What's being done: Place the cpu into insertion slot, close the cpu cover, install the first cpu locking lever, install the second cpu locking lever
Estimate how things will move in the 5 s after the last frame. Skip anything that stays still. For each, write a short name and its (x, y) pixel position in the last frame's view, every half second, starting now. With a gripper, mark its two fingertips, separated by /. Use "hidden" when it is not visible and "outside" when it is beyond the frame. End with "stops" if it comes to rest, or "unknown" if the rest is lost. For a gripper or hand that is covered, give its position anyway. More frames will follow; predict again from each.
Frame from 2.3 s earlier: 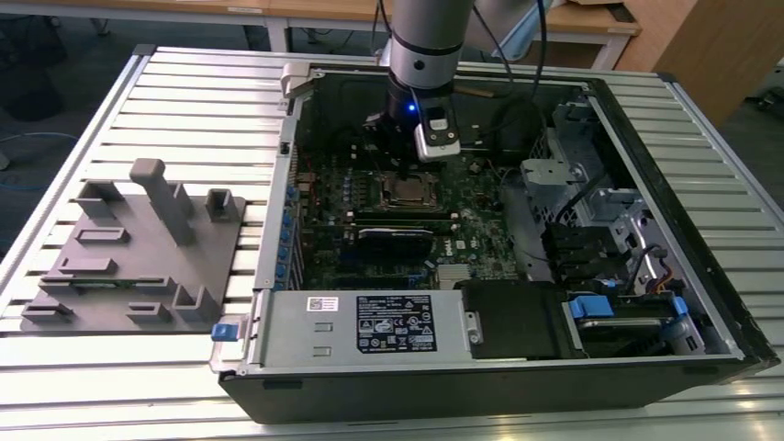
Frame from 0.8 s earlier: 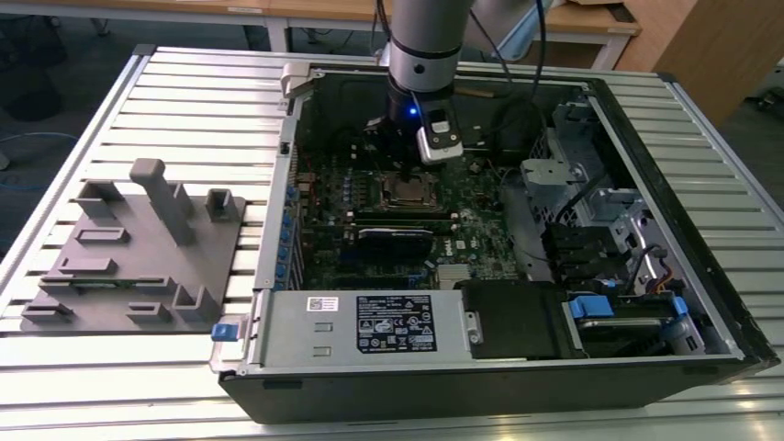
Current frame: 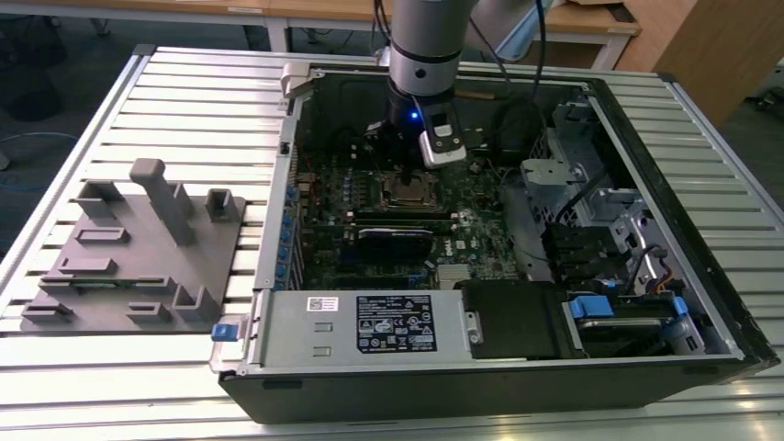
gripper: (407, 189)/(406, 189) (407, 191)/(406, 191) (405, 192)/(405, 192) (403, 193)/(402, 193) (399, 194)/(399, 194) (398, 195)/(398, 195) (396, 195)/(396, 195) stops

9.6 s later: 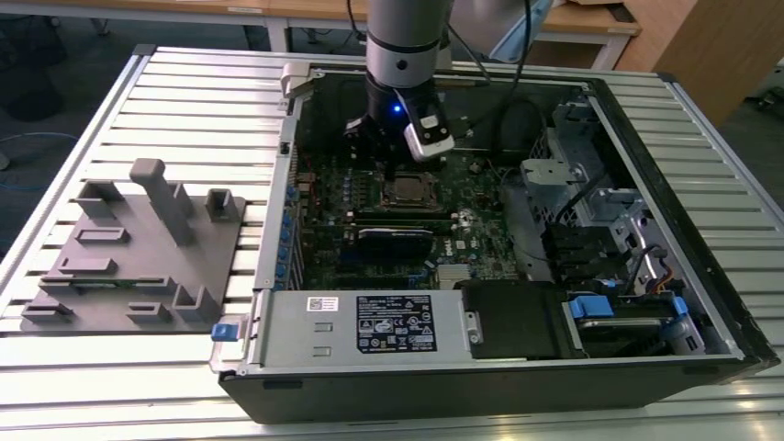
gripper: (390, 186)/(390, 186) (390, 185)/(390, 185) (391, 185)/(391, 185) (398, 185)/(398, 185) (405, 185)/(405, 185) stops

